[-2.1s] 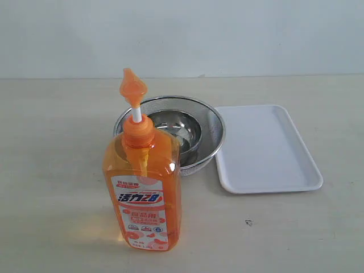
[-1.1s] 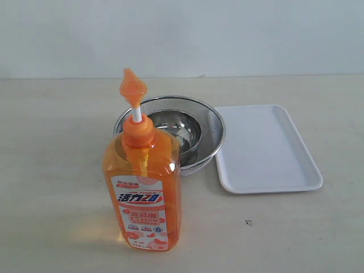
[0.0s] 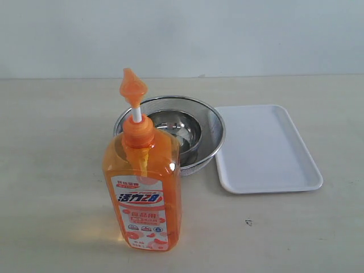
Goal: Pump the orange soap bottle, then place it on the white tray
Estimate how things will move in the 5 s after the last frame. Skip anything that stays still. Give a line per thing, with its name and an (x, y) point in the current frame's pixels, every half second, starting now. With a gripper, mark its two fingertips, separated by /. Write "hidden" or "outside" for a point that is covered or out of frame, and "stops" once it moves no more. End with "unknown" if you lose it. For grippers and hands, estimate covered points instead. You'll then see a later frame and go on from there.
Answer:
orange soap pump bottle: (144, 177) (144, 177) (144, 177) (144, 177) (144, 177) (144, 177) (144, 177) (143, 178) (139, 179) (134, 181) (85, 171)
robot's left gripper: outside (35, 58)/(36, 61) (55, 83)/(56, 85) (80, 111)/(82, 118) (99, 139)/(107, 173) (101, 135)/(110, 171) (128, 121)/(138, 166) (154, 124)/(166, 165) (160, 129)/(170, 160) (144, 122)/(156, 147) (97, 115)/(110, 135)

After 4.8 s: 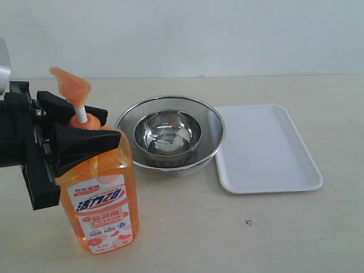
orange soap pump bottle: (98, 176) (65, 163) (52, 137) (56, 115) (62, 113) (70, 114) (77, 116) stops
robot's left gripper: (107, 117)/(118, 138) (63, 97)/(81, 112) (30, 63)/(53, 73) (39, 46)/(61, 50) (48, 60)/(69, 61) (47, 58)/(68, 58) (41, 58)/(84, 57) (31, 66)/(76, 70) (34, 107)/(77, 115) (35, 130)/(86, 145) (55, 138)/(102, 156)

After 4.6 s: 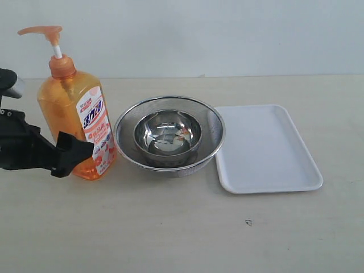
robot's left gripper: (39, 133)/(89, 149) (57, 136)/(103, 155) (54, 141)/(97, 162) (78, 142)/(115, 166) (105, 171)/(131, 212) (54, 166)/(105, 187) (43, 160)/(93, 186) (19, 144)/(75, 167) (10, 133)/(69, 156) (7, 116)/(71, 139) (31, 110)/(93, 125)

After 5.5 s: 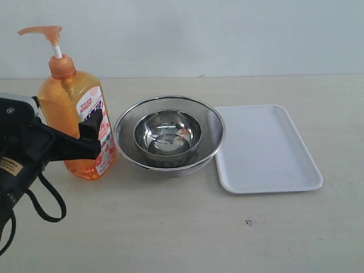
robot's left gripper: (39, 97)/(99, 110) (43, 99)/(99, 109) (47, 98)/(103, 109) (51, 97)/(106, 110) (54, 93)/(108, 105) (63, 86)/(102, 94) (60, 83)/(99, 97) (67, 86)/(102, 106) (67, 87)/(102, 106) (70, 86)/(105, 106) (71, 86)/(106, 106)

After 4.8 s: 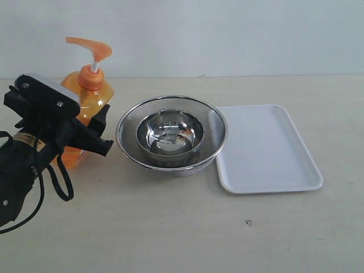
robot's right gripper: outside (190, 8)/(190, 8) (90, 30)/(90, 29) (55, 52)/(56, 52) (67, 53)/(67, 52) (78, 27)/(79, 27) (100, 23)/(101, 22) (88, 17)/(88, 16) (77, 34)/(78, 33) (99, 26)/(99, 26) (107, 44)/(107, 43)

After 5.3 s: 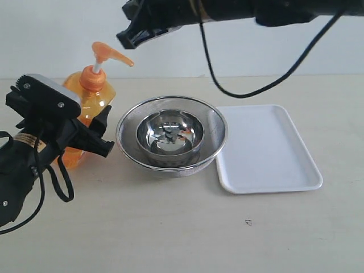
orange soap pump bottle: (78, 112) (83, 113) (86, 114) (86, 113) (83, 112) (82, 112) (80, 112) (78, 113) (79, 114) (89, 114) (91, 113)
robot's left gripper: (71, 86)/(106, 106) (78, 88)/(110, 112) (83, 86)/(113, 111) (84, 85)/(114, 110) (81, 85)/(112, 109) (82, 85)/(113, 110) (80, 86)/(110, 110) (78, 87)/(109, 111) (77, 88)/(108, 112) (87, 87)/(118, 112) (90, 86)/(122, 111)
robot's right gripper: (128, 8)/(128, 8) (144, 6)/(145, 6) (128, 25)/(128, 25) (126, 55)/(127, 55) (121, 61)/(121, 61) (109, 66)/(109, 66) (108, 76)/(109, 76) (108, 78)/(109, 78) (109, 85)/(110, 85) (114, 56)/(115, 56) (119, 33)/(119, 33)

